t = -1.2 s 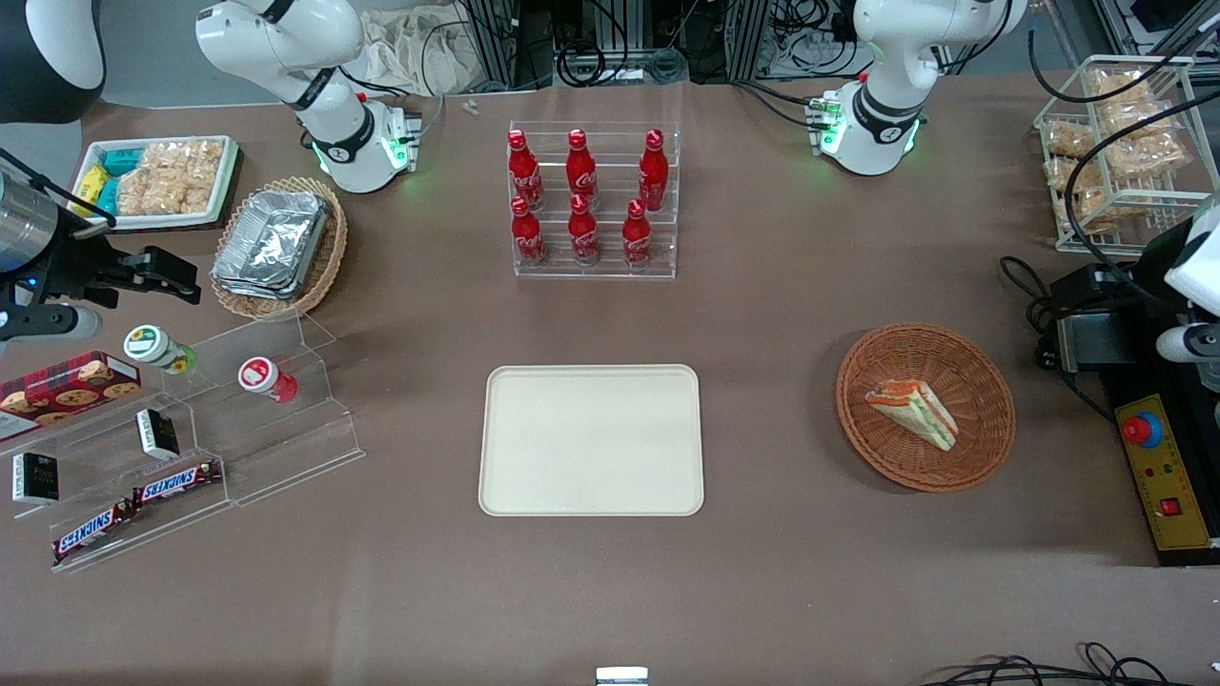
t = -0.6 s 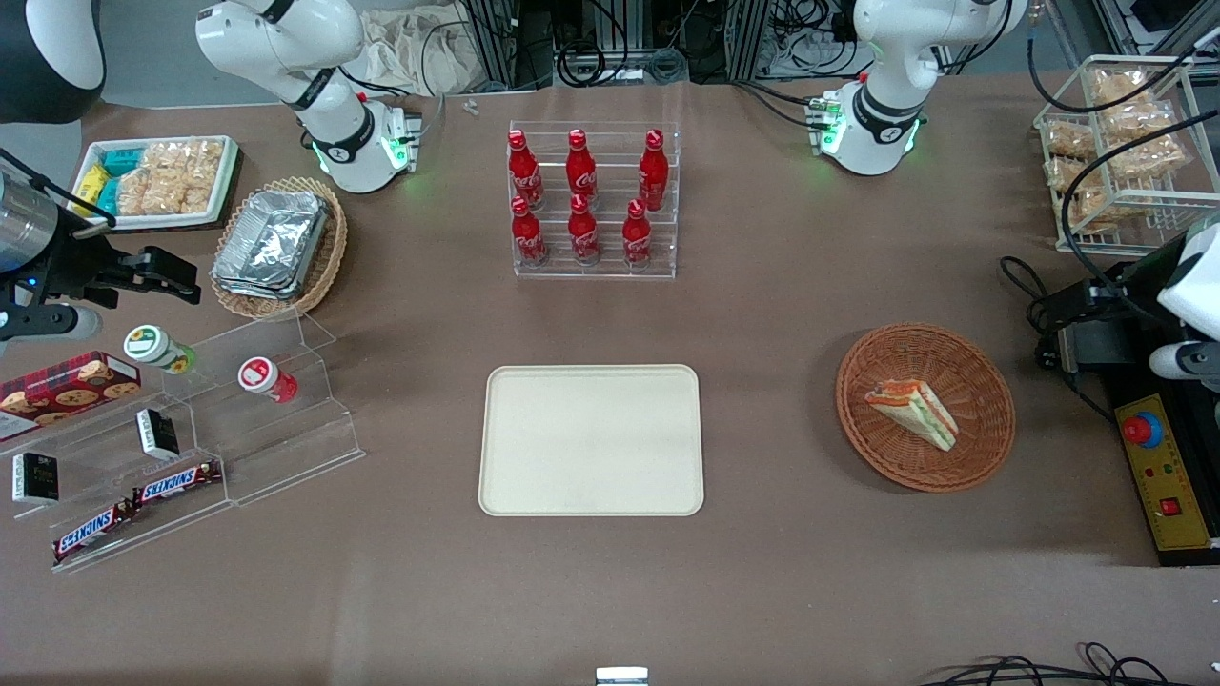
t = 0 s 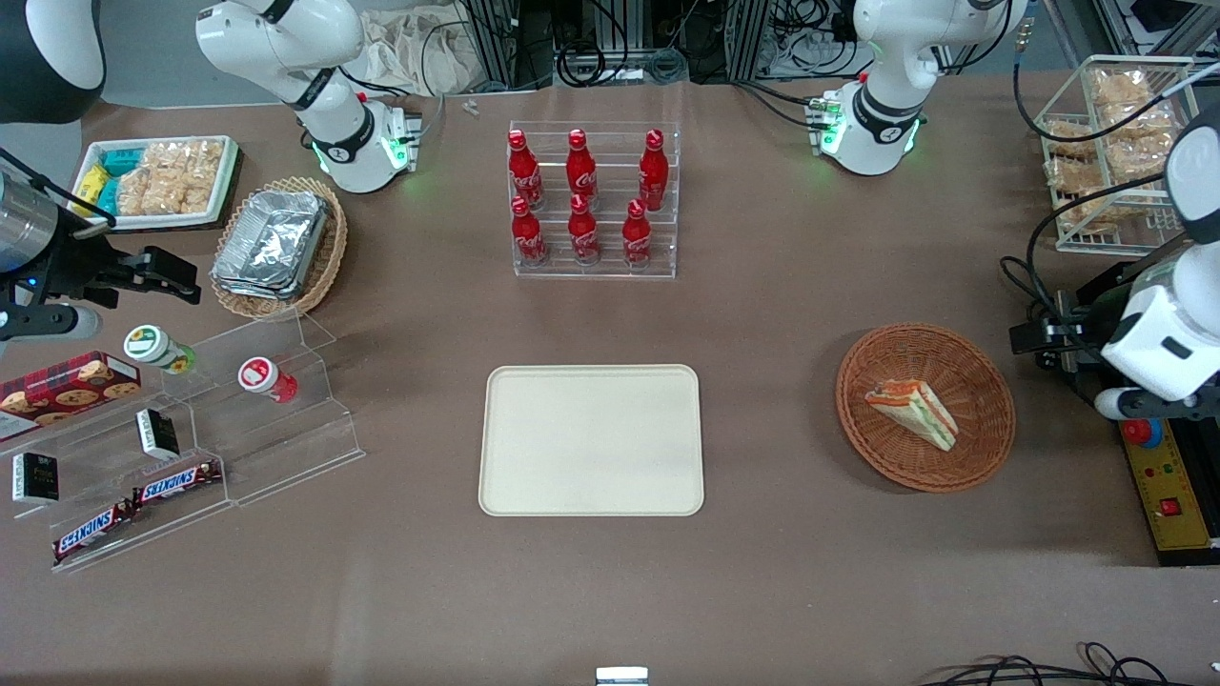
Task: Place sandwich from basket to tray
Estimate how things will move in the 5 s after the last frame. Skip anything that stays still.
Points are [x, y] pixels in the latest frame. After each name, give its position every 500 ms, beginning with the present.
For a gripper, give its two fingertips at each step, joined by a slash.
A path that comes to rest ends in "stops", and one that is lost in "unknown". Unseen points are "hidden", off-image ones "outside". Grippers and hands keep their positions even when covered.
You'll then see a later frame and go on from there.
wrapped triangular sandwich: [915, 410] [915, 410] [915, 410] [915, 410] [921, 397] [932, 380] [923, 362] [843, 377] hidden hidden hidden
right gripper: [1048, 333]/[1050, 358] [1009, 356]/[1007, 381] [970, 380]/[963, 404] [931, 403]/[920, 427] [934, 393]/[924, 417] [945, 377]/[936, 400] [934, 359]/[923, 379] [842, 375]/[820, 387] [770, 398]/[746, 405] [698, 421]/[672, 422] [689, 422]/[656, 422]

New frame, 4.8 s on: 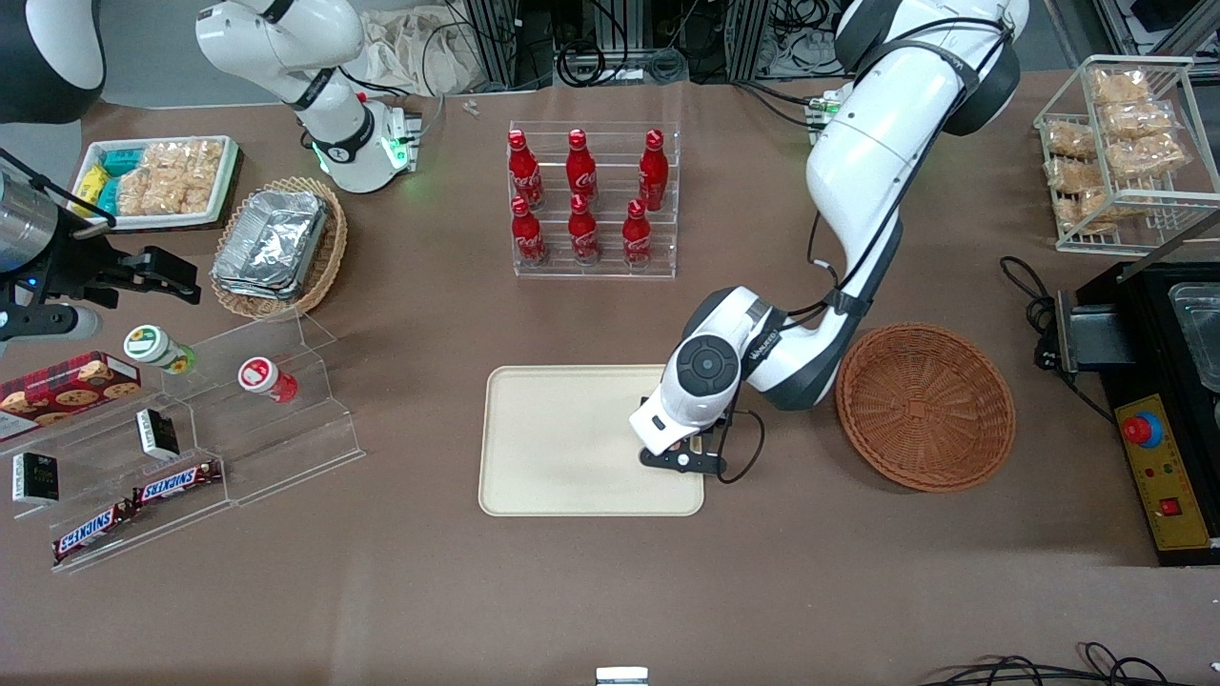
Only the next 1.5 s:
right gripper: [686, 425]/[656, 425] [741, 425]/[707, 425] [869, 419]/[840, 423] [1002, 389]/[986, 405]

